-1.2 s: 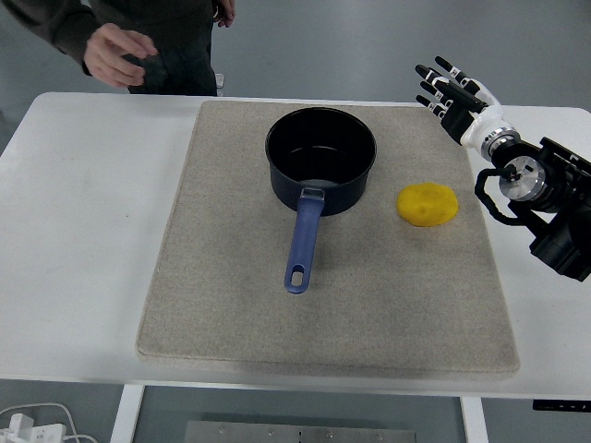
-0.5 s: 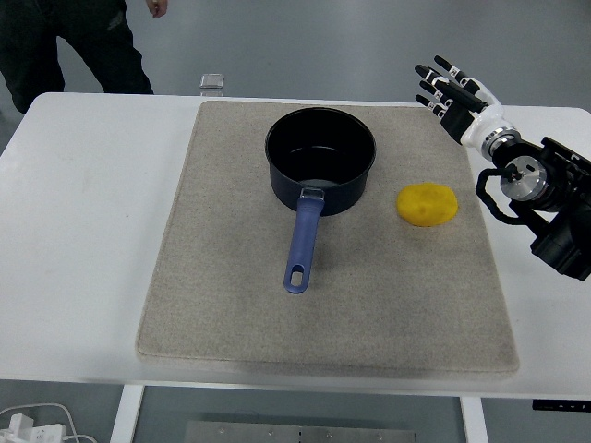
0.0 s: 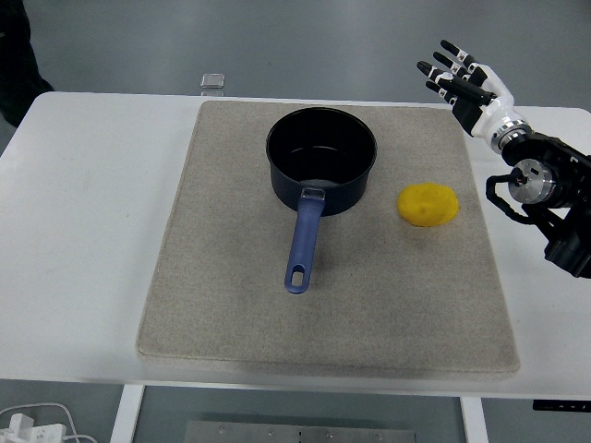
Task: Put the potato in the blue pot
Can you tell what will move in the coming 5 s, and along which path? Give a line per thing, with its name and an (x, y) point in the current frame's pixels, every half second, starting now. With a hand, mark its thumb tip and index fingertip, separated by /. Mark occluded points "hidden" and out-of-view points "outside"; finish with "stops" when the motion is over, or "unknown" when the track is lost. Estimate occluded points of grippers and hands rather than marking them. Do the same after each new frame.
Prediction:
yellow potato: (428, 204) (428, 204) (428, 204) (427, 204) (427, 203) (430, 198) (431, 198) (438, 193) (441, 190) (439, 151) (382, 110)
black and white robot hand: (418, 65)/(441, 42) (403, 122)/(412, 67) (393, 201)/(379, 136) (403, 228)/(382, 166) (413, 224)/(393, 163) (421, 221)/(405, 160) (421, 219)/(405, 161) (427, 213)/(413, 166) (430, 209)/(419, 170) (427, 171)/(419, 132) (371, 132)/(361, 91)

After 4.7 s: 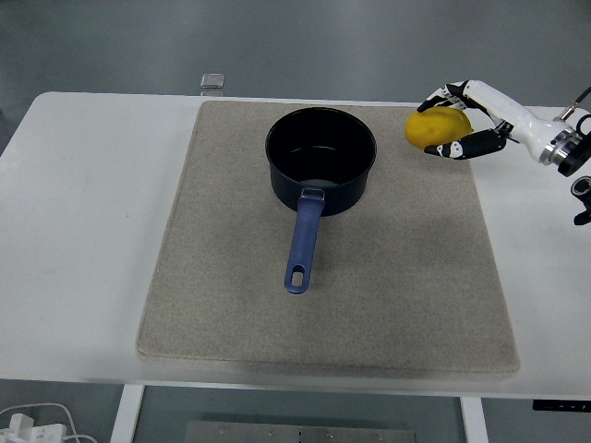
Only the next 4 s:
yellow potato: (438, 129) (352, 100) (313, 124) (310, 137) (308, 142) (303, 144) (297, 154) (295, 160) (295, 160)
black and white robot hand: (425, 150)/(418, 110) (342, 123)/(330, 81) (303, 146)/(291, 106) (300, 158)/(289, 119) (299, 162)/(288, 118) (301, 149)/(292, 89) (308, 127)/(308, 61) (355, 70)/(376, 22) (404, 59)/(423, 49)

